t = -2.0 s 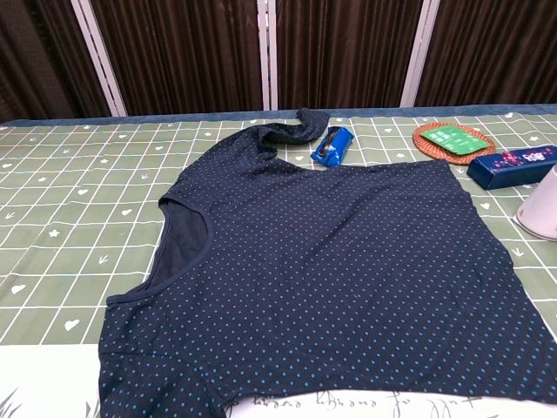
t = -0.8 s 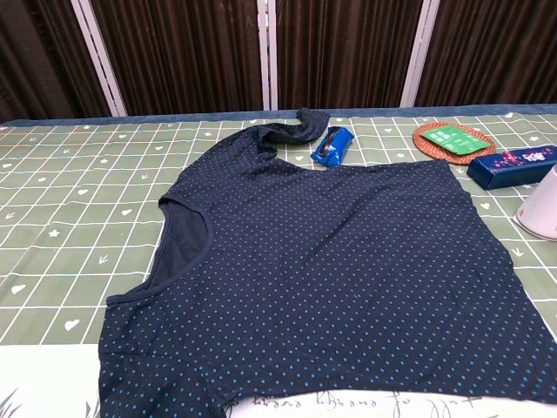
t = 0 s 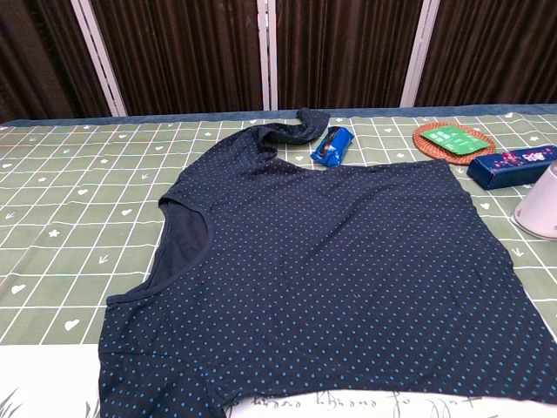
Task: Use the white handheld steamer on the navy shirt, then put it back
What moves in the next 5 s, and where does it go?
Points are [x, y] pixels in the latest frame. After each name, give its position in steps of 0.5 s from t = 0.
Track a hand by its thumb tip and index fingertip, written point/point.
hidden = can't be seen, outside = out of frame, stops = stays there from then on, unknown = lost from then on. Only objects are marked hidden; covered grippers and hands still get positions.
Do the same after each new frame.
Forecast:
white handheld steamer: [555, 196] [555, 189] [517, 139] [412, 202] [354, 261] [356, 283] [378, 273] [412, 258] [435, 247] [408, 269] [386, 305]
five-fingered robot hand: outside outside [554, 145]/[546, 101] [442, 194]/[415, 164] [383, 244]/[347, 222] [389, 264]/[350, 243] [411, 260]/[375, 236] [446, 247]/[411, 223] [466, 239]/[433, 212] [444, 257]/[406, 232] [426, 286]/[381, 260]

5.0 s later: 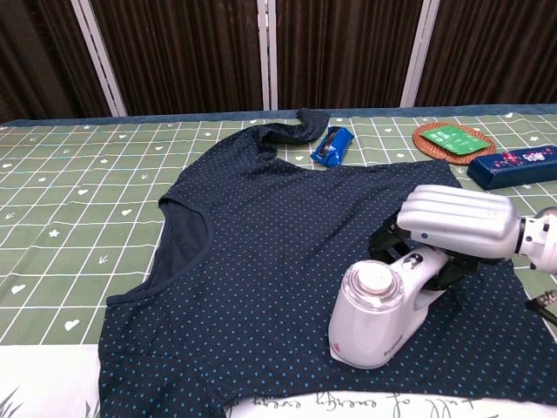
white handheld steamer: [386, 305] [413, 281] [464, 245] [440, 260] [407, 307] [417, 314] [451, 270] [490, 218] [545, 183] [555, 189] [555, 203]
five-fingered robot hand: [426, 286]/[381, 260] [450, 267]/[409, 239] [494, 238]/[461, 206] [474, 250]/[438, 220] [452, 289]/[404, 261] [462, 295]/[413, 264] [488, 257]/[449, 226] [514, 210]/[489, 178] outside outside outside

